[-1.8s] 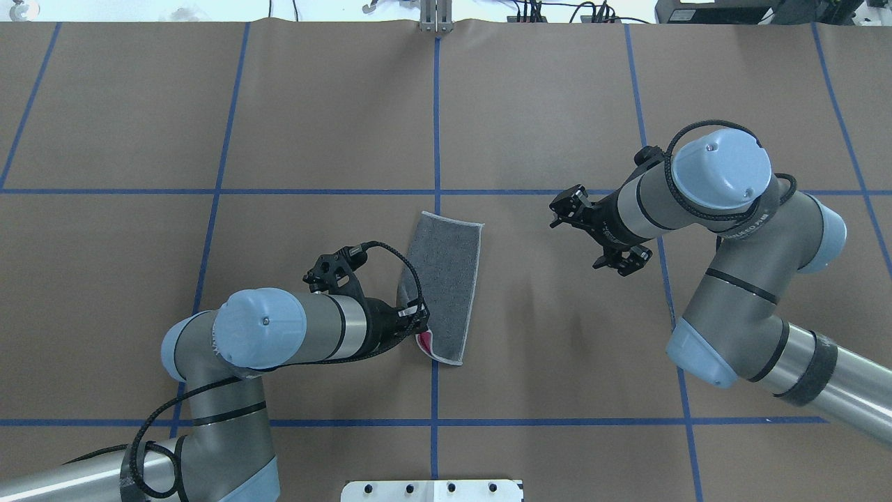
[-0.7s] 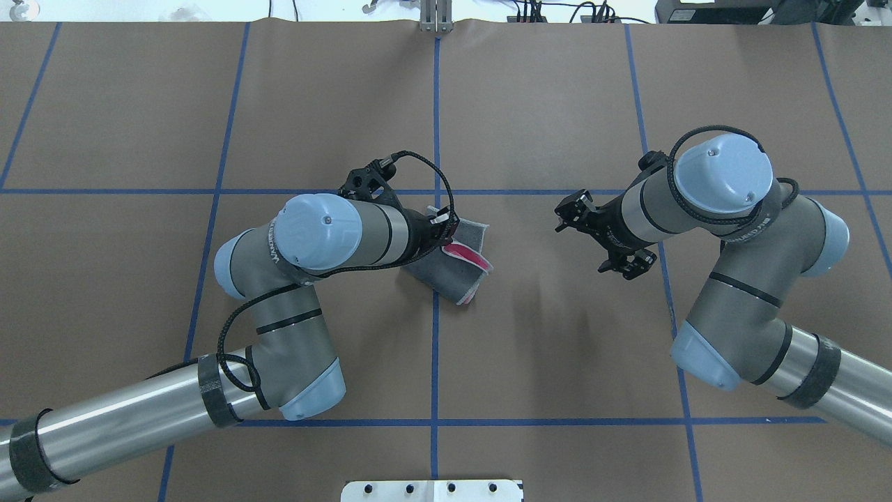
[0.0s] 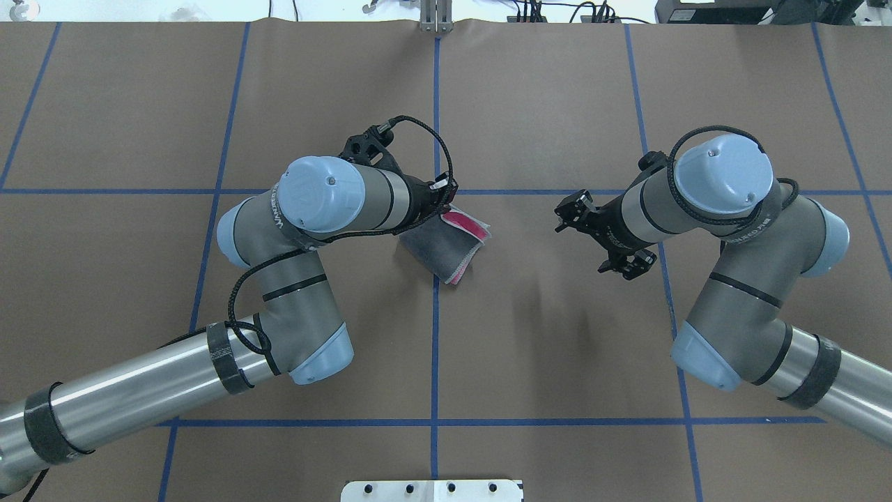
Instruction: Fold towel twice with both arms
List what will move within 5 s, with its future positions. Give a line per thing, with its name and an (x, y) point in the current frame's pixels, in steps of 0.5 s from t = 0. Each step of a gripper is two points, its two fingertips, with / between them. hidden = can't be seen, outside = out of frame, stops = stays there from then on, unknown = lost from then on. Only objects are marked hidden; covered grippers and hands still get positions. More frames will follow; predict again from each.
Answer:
robot's left gripper: (444, 205)/(445, 205) (446, 202)/(446, 201) (446, 197)/(447, 197) (448, 189)/(449, 188) (443, 184)/(465, 167) (435, 178)/(473, 147) (436, 184)/(473, 153) (444, 191)/(480, 160) (447, 188)/(483, 157) (451, 173)/(487, 141) (434, 192)/(470, 160)
robot's right gripper: (561, 231)/(600, 267) (561, 233)/(600, 269) (560, 235)/(599, 271) (558, 238)/(598, 273) (556, 242)/(596, 277) (556, 242)/(596, 277) (578, 245)/(619, 280) (595, 249)/(638, 282) (599, 250)/(642, 283) stops

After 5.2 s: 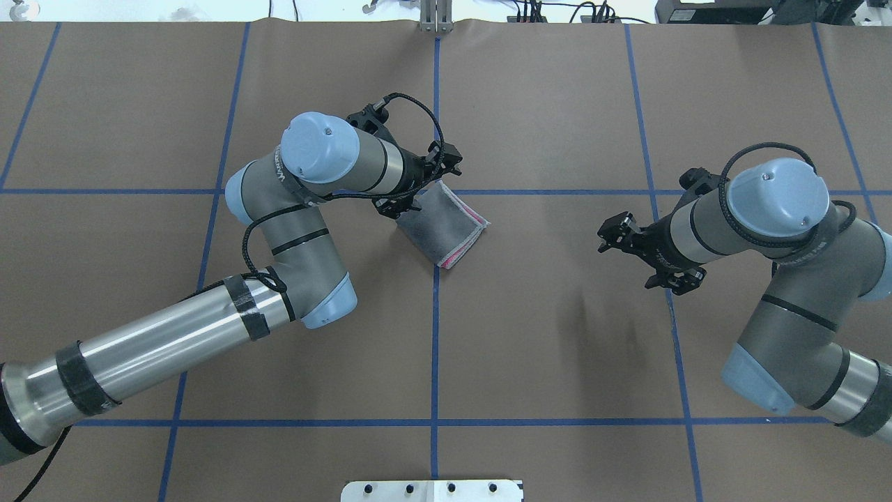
robot's left gripper: (420, 206)/(456, 173) (417, 220)/(452, 189) (420, 213)/(457, 181) (425, 222)/(461, 188) (426, 234)/(461, 201) (422, 220)/(459, 185) (329, 217)/(365, 181) (120, 222)/(164, 207) outside/(1, 223) outside outside
robot's right gripper: (604, 250)/(647, 282) (603, 249)/(646, 281) (602, 248)/(646, 281) (606, 250)/(649, 283) (613, 248)/(656, 281) (617, 244)/(661, 277) (652, 228)/(697, 260) (742, 203)/(793, 227) (841, 201)/outside outside outside

